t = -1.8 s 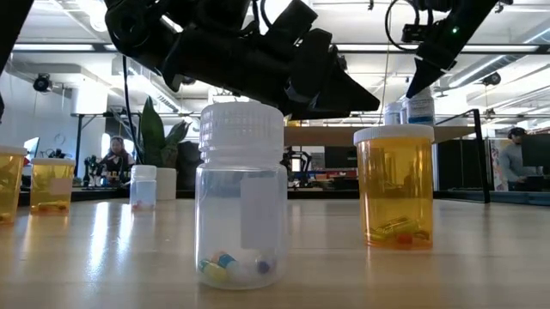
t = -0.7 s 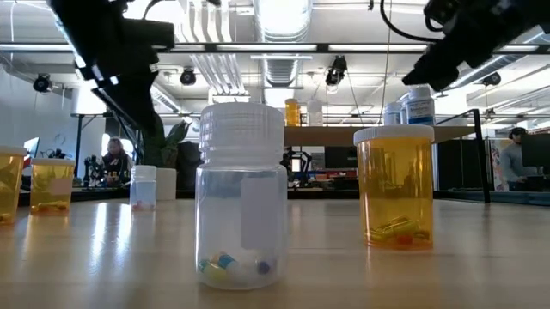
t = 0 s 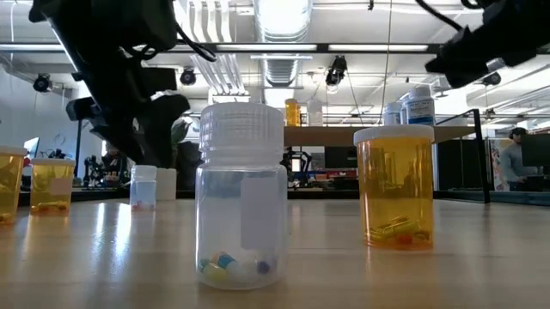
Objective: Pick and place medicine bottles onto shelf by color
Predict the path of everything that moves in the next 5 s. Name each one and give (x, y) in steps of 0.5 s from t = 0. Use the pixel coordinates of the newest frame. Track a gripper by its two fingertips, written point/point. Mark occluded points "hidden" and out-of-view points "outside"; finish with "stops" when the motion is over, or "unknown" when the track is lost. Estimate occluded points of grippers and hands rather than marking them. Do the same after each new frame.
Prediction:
clear bottle with white cap: (315, 113) (315, 113) (315, 113) (315, 113) (315, 113) (332, 119) (342, 122) stops
robot's left gripper: (142, 160)/(168, 164) (154, 174)/(178, 178) (191, 105)/(212, 110) (204, 91)/(223, 100) stops
robot's right gripper: (443, 58)/(430, 67) (429, 67)/(421, 72) (335, 60)/(335, 62) (302, 94)/(306, 94) (310, 102)/(312, 104) (319, 108)/(321, 109) (335, 119)/(338, 121) (329, 92)/(334, 96) (286, 93)/(288, 97) (279, 102)/(279, 108) (280, 110)/(280, 113)

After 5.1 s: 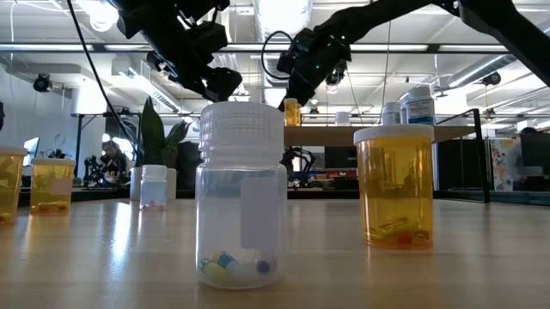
clear bottle with white cap: hidden (295, 83) (350, 104) (348, 108) (346, 113) (345, 118) (345, 118) (345, 118) (345, 118) hidden hidden
amber bottle with label: (52, 186) (52, 186) (52, 186) (52, 186) (52, 186) (52, 186) (52, 186) (58, 186) (134, 120) (307, 127) (352, 169)
robot's left gripper: (206, 92)/(224, 101) (206, 92)/(224, 101) (206, 92)/(224, 101) (208, 92)/(227, 101) (213, 93)/(229, 103) (116, 118)/(123, 110) (29, 152)/(18, 156) (61, 178)/(54, 188) (108, 145)/(105, 143) (314, 127)/(320, 124) (350, 164)/(362, 165)
robot's right gripper: (280, 111)/(279, 113) (293, 71)/(293, 74) (344, 92)/(347, 95) (340, 107)/(345, 109) (342, 66)/(347, 72) (365, 63)/(353, 76) (379, 82)/(365, 93) (397, 75)/(381, 88) (431, 63)/(414, 83) (446, 97)/(436, 115) (445, 126)/(443, 137)

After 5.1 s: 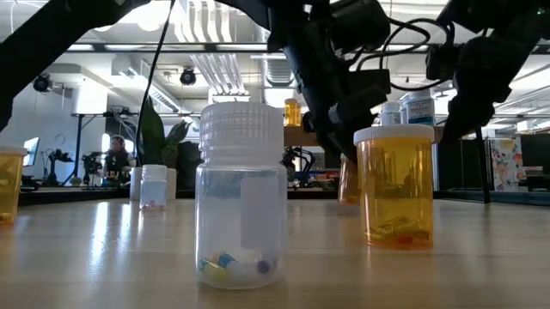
amber bottle with label: (354, 178) (358, 181) (361, 184) (364, 186) (366, 172) (375, 107) (375, 72) (370, 96) (365, 119) stops
robot's left gripper: (352, 168)/(364, 169) (360, 169)/(372, 170) (324, 139)/(337, 137) (288, 131)/(309, 132) (299, 142)/(325, 137) (301, 142)/(326, 136) (304, 138)/(330, 131) stops
robot's right gripper: (445, 131)/(443, 141) (439, 152)/(434, 159) (405, 156)/(397, 161) (379, 172)/(370, 176) (361, 175)/(356, 177) (371, 86)/(372, 93) (365, 76)/(371, 77) (362, 109)/(368, 109) (358, 117)/(365, 117) (357, 114)/(364, 113) (358, 114)/(368, 113)

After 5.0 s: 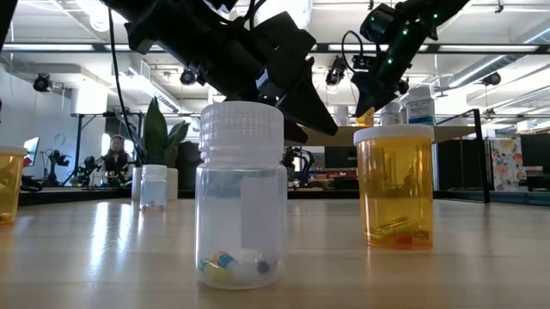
robot's left gripper: (305, 137)/(331, 129) (305, 137)/(332, 129) (307, 134)/(334, 125) (307, 134)/(334, 125) (307, 134)/(334, 125) (307, 134)/(334, 125) (307, 134)/(334, 125) (307, 134)/(334, 125) (290, 131)/(317, 127) (247, 149)/(263, 156) (236, 164)/(253, 172)
robot's right gripper: (358, 114)/(368, 113) (364, 94)/(373, 93) (383, 101)/(383, 101) (390, 104)/(390, 104) (397, 76)/(397, 76) (416, 77)/(416, 77) (419, 87)/(419, 87) (422, 87)/(422, 87) (404, 65)/(404, 65) (419, 60)/(418, 61) (453, 112)/(399, 130)

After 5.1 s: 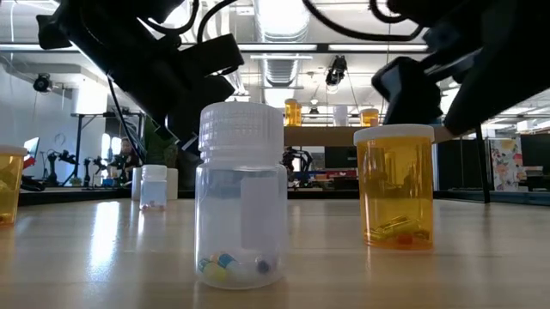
amber bottle with capsules: (395, 186) (401, 161) (395, 101) (382, 81) (378, 114) stops
amber bottle with white cap: (2, 185) (2, 185) (2, 185) (2, 185) (2, 185) (2, 185) (2, 185) (2, 185) (9, 185) (44, 186) (81, 186)
robot's left gripper: (236, 164)/(253, 172) (238, 163)/(256, 169) (243, 159)/(262, 164) (246, 157)/(266, 161) (247, 157)/(266, 161) (249, 155)/(269, 157) (213, 94)/(217, 90) outside outside (38, 160)/(26, 168) (72, 171)/(65, 175)
robot's right gripper: (448, 125)/(388, 141) (425, 144)/(369, 150) (374, 44)/(367, 49) (376, 80)/(382, 82) (367, 109)/(375, 110) (364, 93)/(374, 94) (361, 49)/(362, 60) (410, 20)/(394, 39) outside/(412, 8) outside/(410, 4) outside/(410, 5)

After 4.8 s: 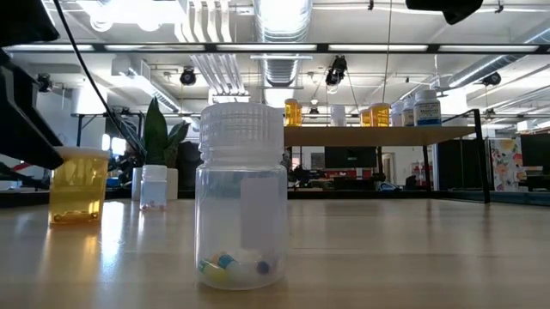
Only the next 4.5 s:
amber bottle with white cap: (78, 186) (86, 186) (97, 184) (142, 165) (276, 137) (355, 176) (397, 194) (414, 196) (426, 195) (437, 195)
robot's left gripper: (65, 156)/(59, 160) (97, 173)/(93, 176) (143, 177)/(143, 186) (201, 154)/(205, 153) (319, 127)/(330, 121) (375, 150)/(391, 147) (349, 134)/(366, 131) (356, 160)/(371, 170) (400, 188)/(417, 203) (403, 194)/(413, 204)
robot's right gripper: outside/(410, 5) outside/(411, 5) outside/(412, 10) (440, 19)/(419, 40) (496, 85)/(468, 100) (509, 139)/(487, 147) (504, 149)/(484, 153) (501, 176)/(481, 174) (472, 172)/(463, 173) (490, 169)/(473, 172)

